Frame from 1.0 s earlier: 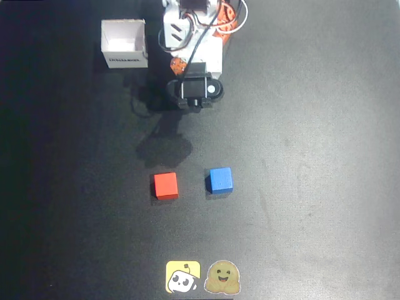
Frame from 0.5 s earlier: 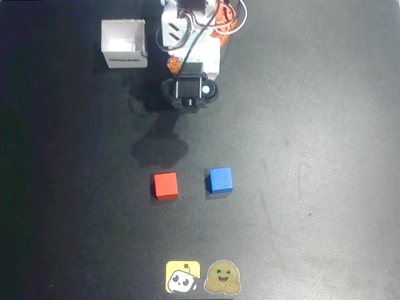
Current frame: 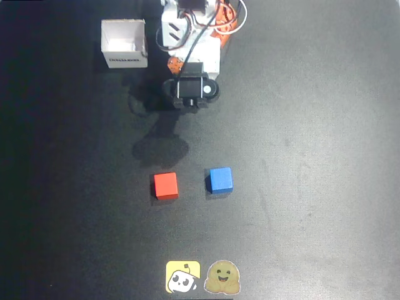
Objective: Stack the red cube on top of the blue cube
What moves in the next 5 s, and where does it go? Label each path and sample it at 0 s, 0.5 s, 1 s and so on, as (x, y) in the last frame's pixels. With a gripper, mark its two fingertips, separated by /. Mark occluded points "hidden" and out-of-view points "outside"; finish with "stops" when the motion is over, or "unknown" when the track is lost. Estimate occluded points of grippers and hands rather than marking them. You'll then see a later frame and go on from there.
red cube: (166, 186) (166, 186) (166, 186) (166, 186) (166, 186) (166, 186) hidden hidden hidden (214, 180) (228, 182)
orange and white gripper: (192, 103)/(198, 104) (188, 115)/(195, 116) (166, 163)/(178, 165) (151, 178)/(171, 181) (148, 188)/(179, 192) (151, 188)/(183, 191) (152, 184)/(182, 188) (154, 182)/(179, 185) (166, 180)/(190, 182) (203, 182)/(226, 179) (217, 183)/(239, 180)

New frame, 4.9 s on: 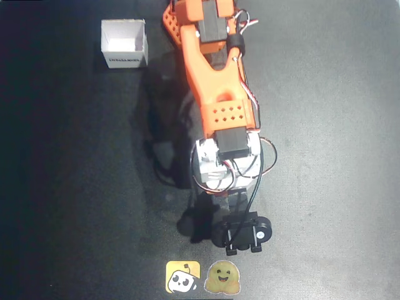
red cube: (229, 181) (224, 183) hidden hidden hidden hidden hidden (220, 174) stops
orange and white gripper: (217, 183)/(240, 180) (213, 184)/(236, 181) (211, 178)/(234, 176) (211, 176)/(234, 173) (211, 174)/(233, 171) (209, 174)/(233, 171) (200, 175)/(238, 171) (207, 182)/(231, 179) (205, 155)/(212, 156) (203, 135)/(208, 136) (200, 119)/(207, 120)

